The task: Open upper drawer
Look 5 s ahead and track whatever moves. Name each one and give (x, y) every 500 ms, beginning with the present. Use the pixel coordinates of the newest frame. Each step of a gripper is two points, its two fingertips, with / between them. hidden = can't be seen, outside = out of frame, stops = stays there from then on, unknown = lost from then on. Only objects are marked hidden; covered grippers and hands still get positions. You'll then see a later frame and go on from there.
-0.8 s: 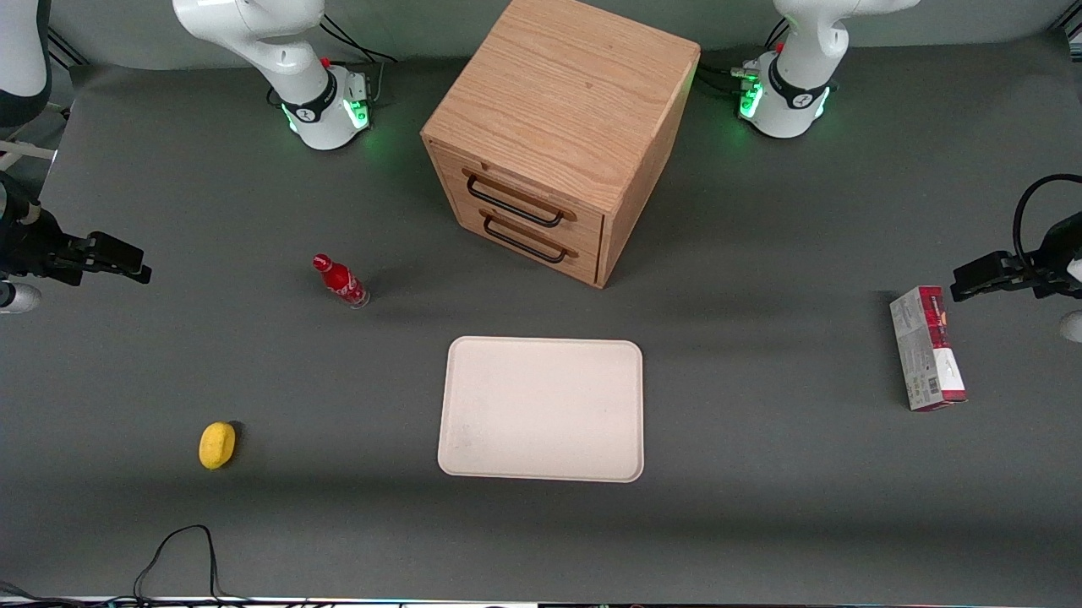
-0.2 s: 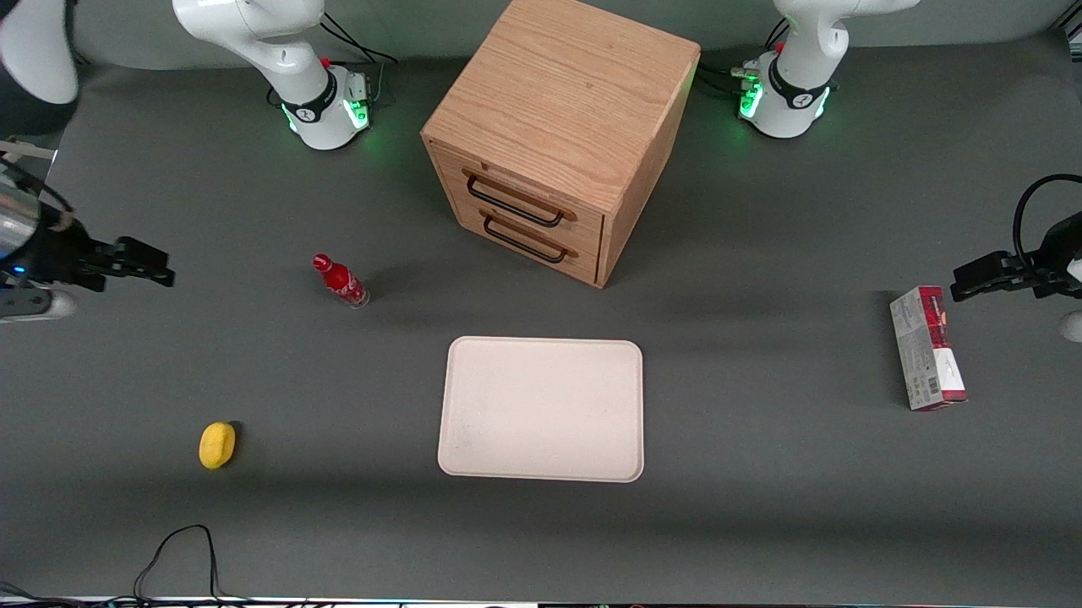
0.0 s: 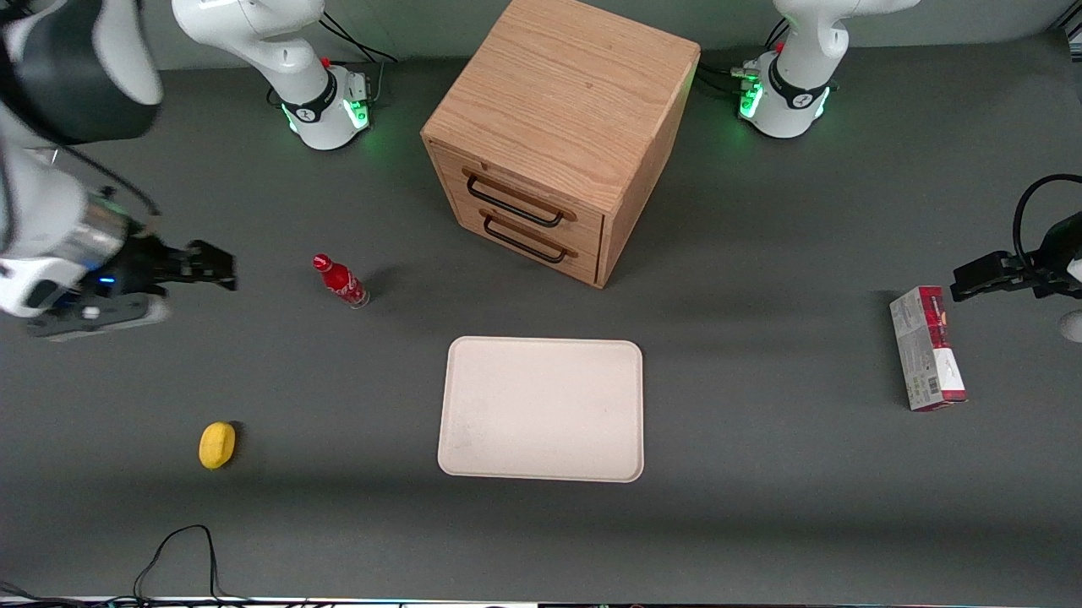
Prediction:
upper wooden drawer: (555, 133) (555, 133) (555, 133) (555, 133) (555, 133) (555, 133) (555, 133) (555, 133) (555, 133) (548, 145) (535, 167)
gripper: (168, 297)/(232, 285) (358, 283)/(413, 251) (459, 237)/(502, 198) (462, 220)/(497, 173) (462, 223)/(495, 175) (472, 242)/(505, 198) (487, 242)/(517, 198) (483, 250)/(514, 208) (482, 252)/(513, 210) (476, 265)/(507, 224) (459, 292)/(492, 250)

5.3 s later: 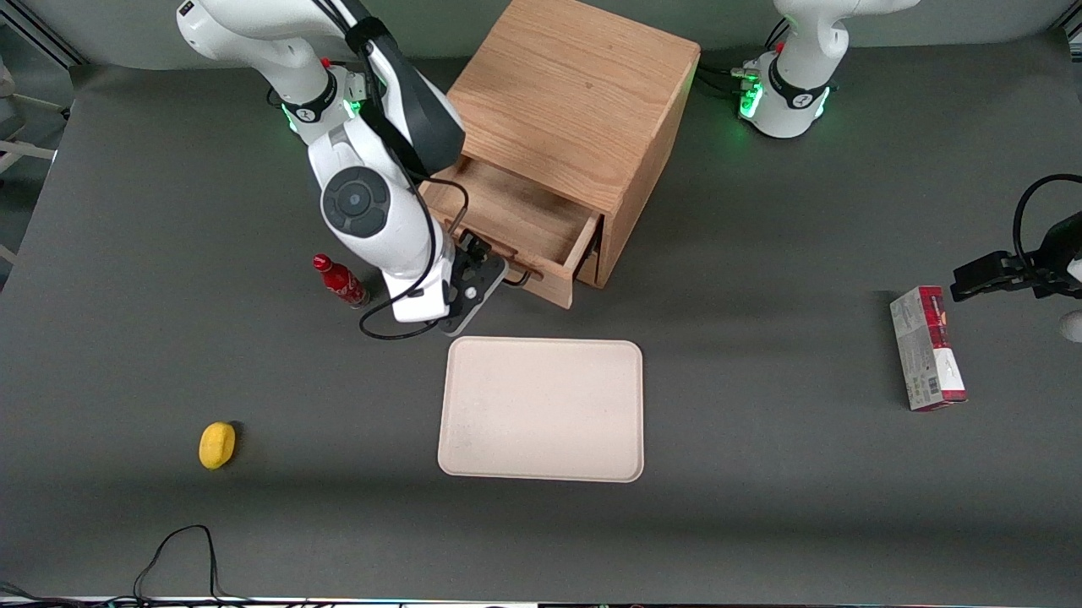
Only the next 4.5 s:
upper wooden drawer: (524, 186) (507, 215) (498, 231) (488, 248) (483, 257) stops
gripper: (447, 310)/(480, 268) (423, 340)/(458, 299) (413, 355)/(449, 314) (397, 373)/(435, 332) (384, 384)/(424, 345) (375, 378)/(416, 335) (288, 360)/(342, 316) (155, 326)/(223, 302) (87, 315)/(152, 305) (80, 290)/(145, 281)

